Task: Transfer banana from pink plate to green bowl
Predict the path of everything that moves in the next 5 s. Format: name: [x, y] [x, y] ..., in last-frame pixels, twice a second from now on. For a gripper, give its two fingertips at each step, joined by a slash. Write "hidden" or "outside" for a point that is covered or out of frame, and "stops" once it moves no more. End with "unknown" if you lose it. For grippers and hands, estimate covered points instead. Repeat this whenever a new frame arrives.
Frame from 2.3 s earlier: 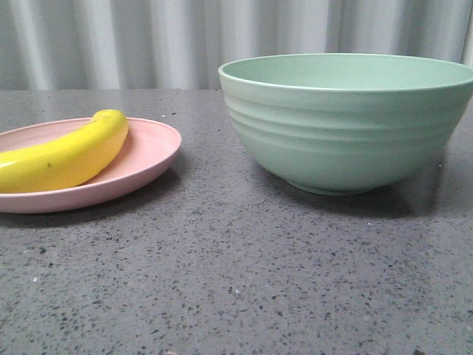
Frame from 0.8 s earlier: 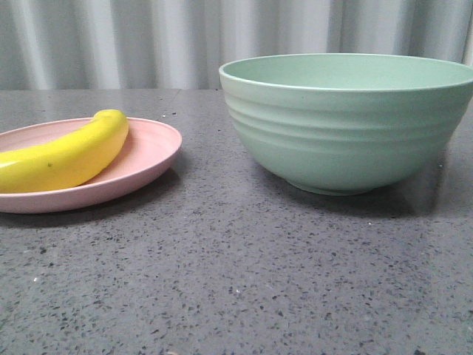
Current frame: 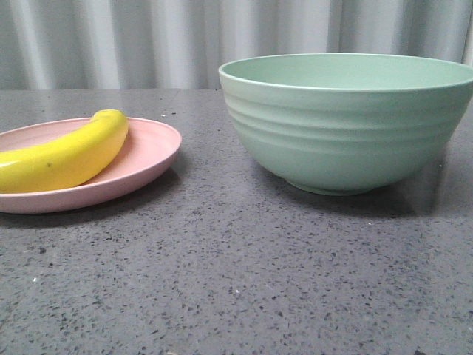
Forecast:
yellow banana: [59, 158] [59, 158] [59, 158] [59, 158] [59, 158] [59, 158] [59, 151] [56, 118] [53, 85] [129, 3] [203, 28]
pink plate: [68, 165] [68, 165] [68, 165] [68, 165] [68, 165] [68, 165] [67, 165] [60, 163] [53, 162] stops
left gripper: outside outside outside outside outside [33, 101]/[7, 96] [66, 158]/[42, 141] [83, 131]/[58, 111] [101, 104]/[74, 81] [207, 15]/[176, 3] [285, 50]/[244, 31]

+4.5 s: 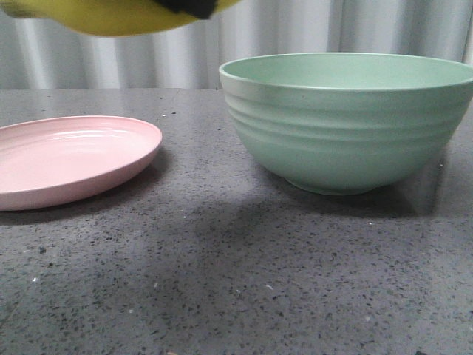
yellow banana: [129, 3] [203, 28] [234, 61] [313, 36] [365, 58] [368, 80] [362, 95] stops
left gripper: [207, 15]/[176, 3] [285, 50]/[244, 31] [288, 30]/[224, 17] outside outside outside outside outside outside outside outside

